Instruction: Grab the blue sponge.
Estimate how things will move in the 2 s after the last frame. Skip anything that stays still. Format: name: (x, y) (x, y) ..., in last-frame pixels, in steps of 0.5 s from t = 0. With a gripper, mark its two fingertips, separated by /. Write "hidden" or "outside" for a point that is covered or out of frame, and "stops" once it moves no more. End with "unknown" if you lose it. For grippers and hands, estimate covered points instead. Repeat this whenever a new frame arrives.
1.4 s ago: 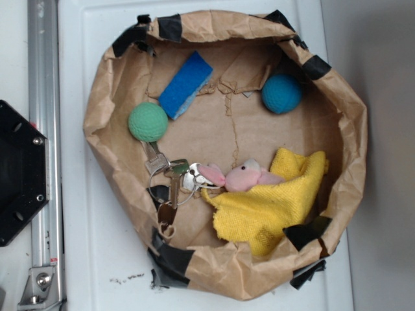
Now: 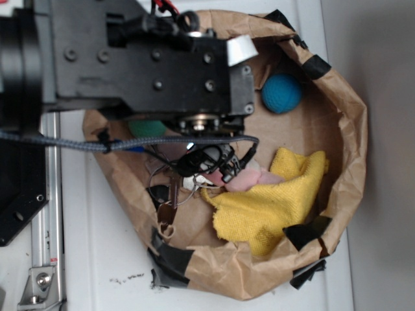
green ball: (148, 122) (148, 122) (149, 122) (156, 123) (160, 122)
black robot gripper: (167, 73)/(219, 109) (163, 65)/(211, 100) (159, 70)/(202, 102) (168, 74)/(197, 95) (180, 82)/(206, 101)

